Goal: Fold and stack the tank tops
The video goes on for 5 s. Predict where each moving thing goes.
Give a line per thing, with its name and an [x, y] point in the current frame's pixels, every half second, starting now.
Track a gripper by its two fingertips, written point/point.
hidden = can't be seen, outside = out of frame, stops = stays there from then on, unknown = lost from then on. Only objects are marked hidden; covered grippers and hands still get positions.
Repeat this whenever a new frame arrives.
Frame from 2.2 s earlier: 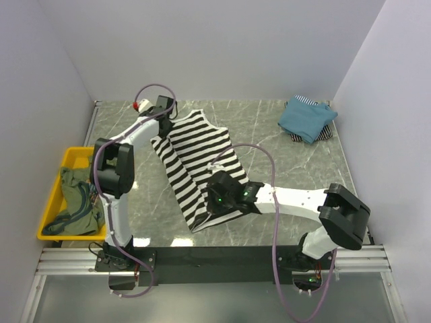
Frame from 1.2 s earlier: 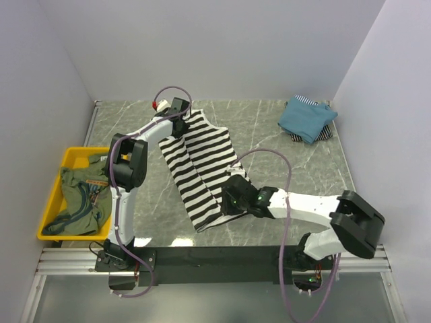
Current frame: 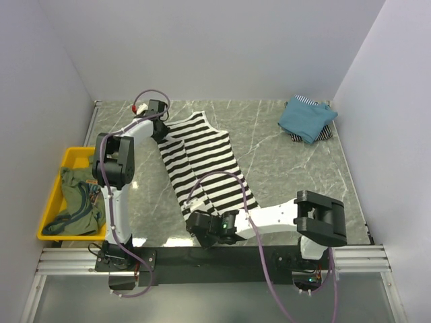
robot's left gripper: [162, 138]/[164, 136] [166, 131]/[171, 127] [206, 121]/[213, 118] [214, 128]/[221, 127] [223, 129]/[231, 130] [222, 131]/[230, 133] [224, 131]/[231, 133] [225, 131]/[228, 133] [226, 132]/[226, 132] stops
robot's right gripper: [200, 242]/[201, 241] [216, 202]/[220, 201] [252, 168]/[256, 169] [258, 185]/[263, 187] [255, 192]/[260, 194] [252, 195]/[257, 197] [253, 197]/[258, 199] [254, 197]/[259, 198] [256, 203]/[263, 205] [256, 207]/[262, 210] [259, 207]/[260, 208]

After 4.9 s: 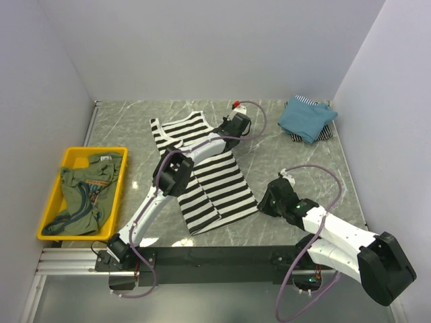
black and white striped tank top: [205, 174] [204, 174] [201, 174] [197, 175] [195, 176] stops
robot's left gripper: [225, 132]/[225, 132] [223, 126]/[223, 126] [215, 126]/[215, 126] [200, 130]/[200, 130] [189, 137]/[189, 137] [184, 139]/[184, 139] [182, 140]/[182, 140] [181, 140]/[184, 139] [178, 133]/[184, 130] [178, 203]/[185, 198] [186, 225]/[192, 222]
robot's right gripper: [258, 207]/[261, 208] [258, 206]/[258, 206] [251, 208]/[251, 208] [238, 216]/[238, 216] [225, 219]/[225, 219] [223, 221]/[223, 221] [222, 223]/[222, 223] [216, 225]/[222, 224] [220, 204]/[229, 204] [233, 216]/[243, 216] [231, 220]/[240, 220]

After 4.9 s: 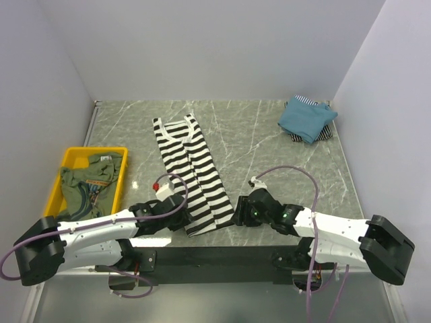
robot's left gripper: [187, 222]/[193, 219] [185, 227]/[191, 224] [185, 230]/[191, 228] [188, 230]/[190, 229] [185, 233]/[185, 233] [181, 236]/[181, 236] [180, 239]/[180, 239] [178, 240]/[178, 240] [177, 238]/[181, 237] [172, 239]/[179, 235] [171, 245]/[177, 242]
robot's right gripper: [231, 219]/[241, 219] [230, 219]/[238, 219] [230, 219]/[237, 219] [228, 219]/[235, 219] [231, 219]/[232, 219] [228, 220]/[233, 220] [218, 229]/[228, 227] [219, 230]/[231, 229] [227, 229]/[239, 229] [227, 227]/[239, 228] [231, 226]/[241, 227]

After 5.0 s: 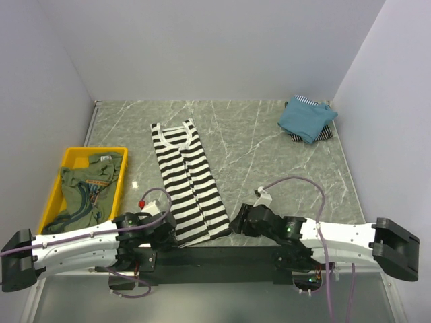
black and white striped tank top: [189, 184] [189, 184] [189, 184] [189, 184] [196, 188] [196, 182] [194, 173] [193, 170] [192, 165] stops
robot's left gripper: [171, 245]/[177, 242] [171, 245]/[178, 242] [174, 244]/[180, 241] [182, 242]/[182, 242] [184, 258]/[184, 258] [181, 219]/[181, 219] [172, 188]/[172, 188] [170, 174]/[170, 174] [170, 166]/[170, 166] [170, 159]/[176, 153] [167, 158]/[173, 153]
robot's right gripper: [230, 225]/[240, 227] [224, 226]/[230, 227] [224, 230]/[230, 231] [228, 231]/[228, 231] [237, 245]/[237, 245] [233, 201]/[233, 201] [217, 173]/[217, 173] [210, 162]/[210, 162] [207, 160]/[208, 160] [207, 154]/[216, 154] [199, 167]/[206, 166]

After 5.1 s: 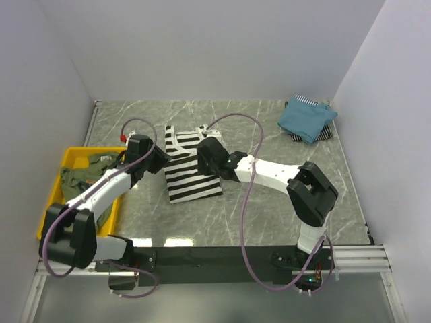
black and white striped tank top: [191, 165] [191, 165] [191, 165] [191, 165] [193, 165] [198, 174] [203, 190] [205, 179] [205, 164] [205, 158] [204, 158]
robot's left gripper: [165, 163]/[171, 157] [172, 201]/[180, 195] [169, 209]/[177, 202] [167, 206]/[175, 198] [173, 201]/[176, 197] [178, 205]/[178, 205] [179, 222]/[179, 222] [176, 186]/[176, 186] [185, 146]/[185, 146] [192, 133]/[199, 126] [189, 138]/[194, 133]
robot's right gripper: [199, 169]/[206, 168] [219, 193]/[228, 192] [215, 190]/[225, 190] [216, 191]/[223, 191] [221, 194]/[221, 194] [225, 199]/[225, 199] [222, 226]/[222, 226] [227, 191]/[227, 191] [229, 157]/[229, 157] [233, 144]/[239, 146] [221, 153]/[228, 155]

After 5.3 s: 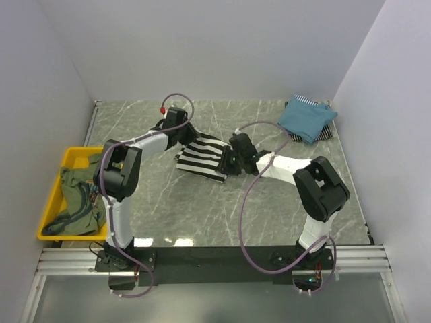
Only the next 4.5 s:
black and white striped tank top: [204, 157] [205, 157] [207, 158] [209, 158] [214, 159] [215, 160] [214, 162] [213, 162] [213, 160] [213, 156]
robot's left gripper: [196, 139]/[200, 135] [197, 132]/[201, 129] [193, 127]/[198, 122] [176, 143]/[181, 138] [190, 163]/[191, 163] [204, 186]/[205, 185] [204, 147]/[206, 146] [198, 158]/[203, 157] [198, 157]/[202, 156] [202, 157]/[206, 155]
robot's right gripper: [216, 170]/[222, 172] [218, 177]/[224, 179] [221, 180]/[225, 181] [226, 175]/[234, 178] [228, 158]/[236, 162] [229, 137]/[238, 141] [243, 156]/[252, 161] [225, 170]/[235, 175] [222, 163]/[231, 168] [230, 159]/[230, 159]

